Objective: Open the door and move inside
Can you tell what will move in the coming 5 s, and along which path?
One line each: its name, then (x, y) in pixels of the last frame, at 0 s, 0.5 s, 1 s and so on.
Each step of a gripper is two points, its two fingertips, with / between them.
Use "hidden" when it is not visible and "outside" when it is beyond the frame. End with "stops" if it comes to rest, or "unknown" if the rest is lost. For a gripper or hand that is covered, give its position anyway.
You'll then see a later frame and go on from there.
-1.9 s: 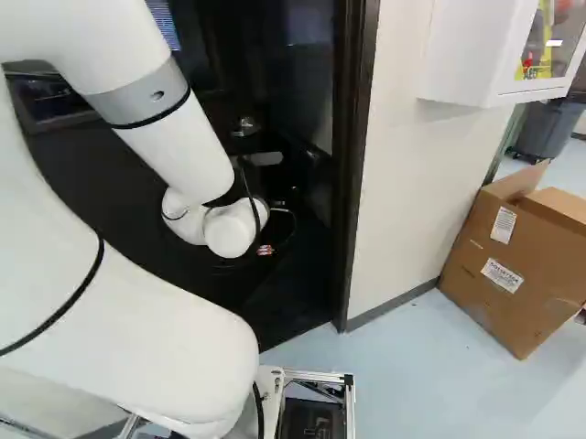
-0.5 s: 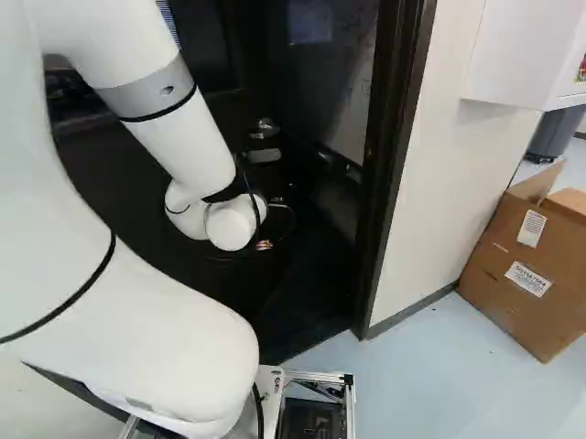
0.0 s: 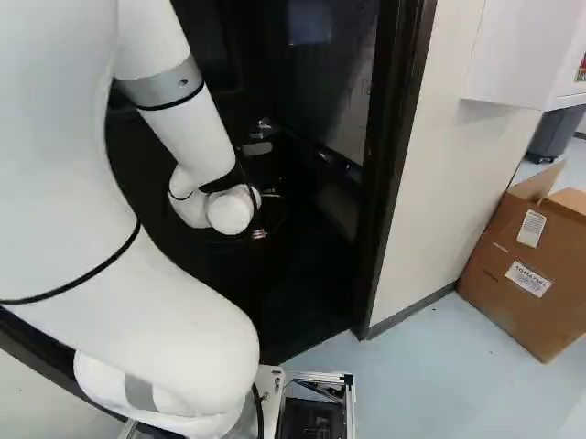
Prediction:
dark door with metal handle: (165, 174) (165, 174) (165, 174) (161, 173) (155, 171) (149, 170) (141, 169) (131, 168) (122, 168) (114, 169) (110, 169)
robot gripper: (242, 172)/(279, 174) (234, 166)/(270, 168) (226, 163)/(262, 164) (217, 161)/(252, 162) (207, 161)/(242, 162) (196, 162)/(231, 162) (185, 162)/(220, 161) (173, 162)/(208, 161) (160, 164)/(196, 163) (147, 168)/(182, 165) (138, 171)/(174, 169)

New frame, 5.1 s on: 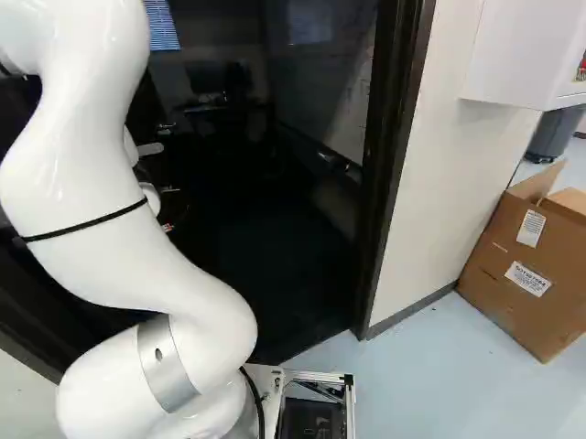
dark door with metal handle: (109, 169) (110, 169) (97, 172) (85, 176) (79, 178) stops
robot gripper: (136, 172)/(173, 169) (126, 178)/(164, 175) (113, 184)/(152, 179) (108, 188)/(148, 184) (116, 193)/(157, 188) (129, 195)/(171, 192) (145, 196)/(188, 194) (159, 195)/(203, 194) (174, 194)/(219, 194) (190, 194)/(236, 194) (213, 196)/(261, 197)

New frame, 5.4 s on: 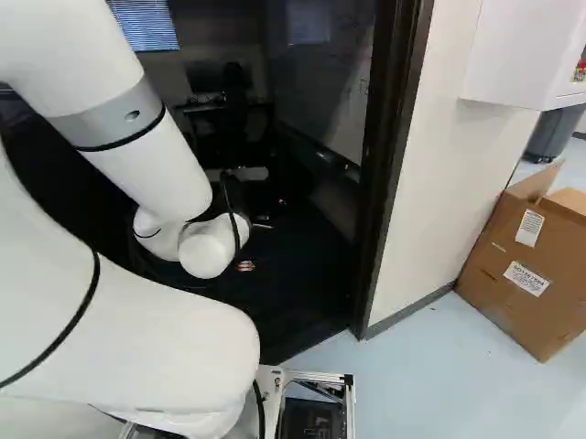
dark door with metal handle: (75, 179) (75, 179) (75, 179) (77, 184) (78, 188) (80, 192) (81, 203) (82, 215) (86, 224) (83, 232) (79, 242)

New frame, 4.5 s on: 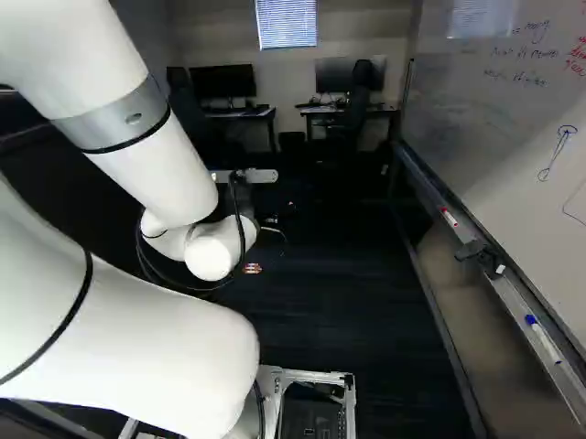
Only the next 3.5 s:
dark door with metal handle: (83, 232) (79, 242) (71, 255) (60, 277) (48, 305) (37, 345) (31, 376) (27, 389)

